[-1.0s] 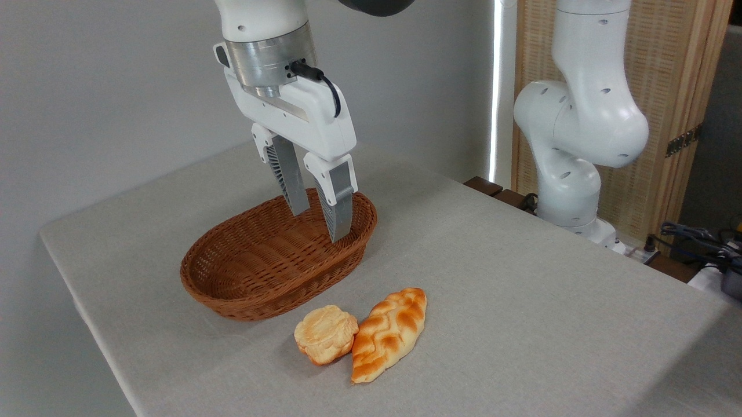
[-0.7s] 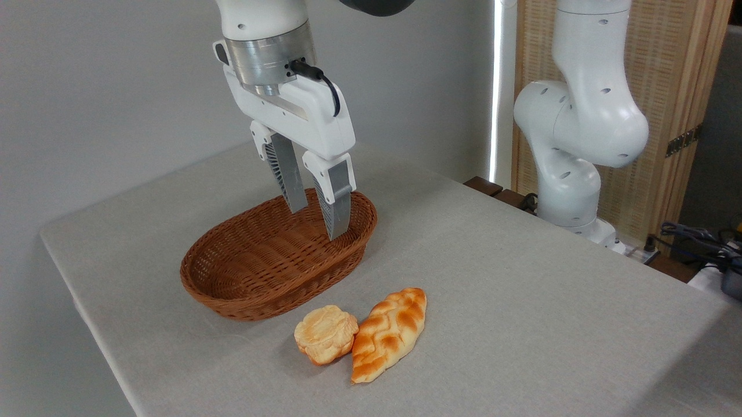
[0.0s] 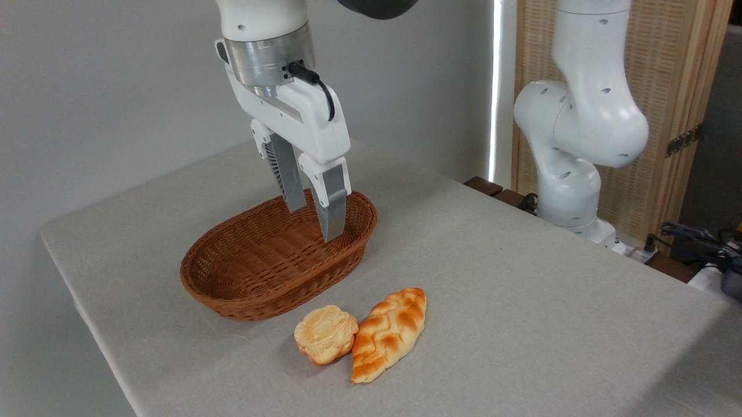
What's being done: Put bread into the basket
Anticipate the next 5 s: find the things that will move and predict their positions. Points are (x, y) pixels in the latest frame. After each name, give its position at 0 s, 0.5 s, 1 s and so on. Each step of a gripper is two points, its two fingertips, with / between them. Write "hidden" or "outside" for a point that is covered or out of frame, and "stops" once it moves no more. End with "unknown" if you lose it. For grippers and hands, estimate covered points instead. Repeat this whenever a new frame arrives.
round golden bread roll: (326, 335) (326, 335) (326, 335) (322, 337) (318, 328) (317, 326) (306, 317) (272, 278) (256, 251) (261, 245) (265, 240)
white gripper with gray fingers: (294, 211)/(329, 241) (310, 259)/(342, 295) (310, 294)/(341, 331) (315, 322)/(343, 358) (307, 317)/(334, 352) (310, 322)/(328, 346) (298, 312)/(315, 335) (265, 273)/(281, 294) (237, 245)/(256, 267) (223, 239)/(246, 263) (212, 234)/(238, 259)

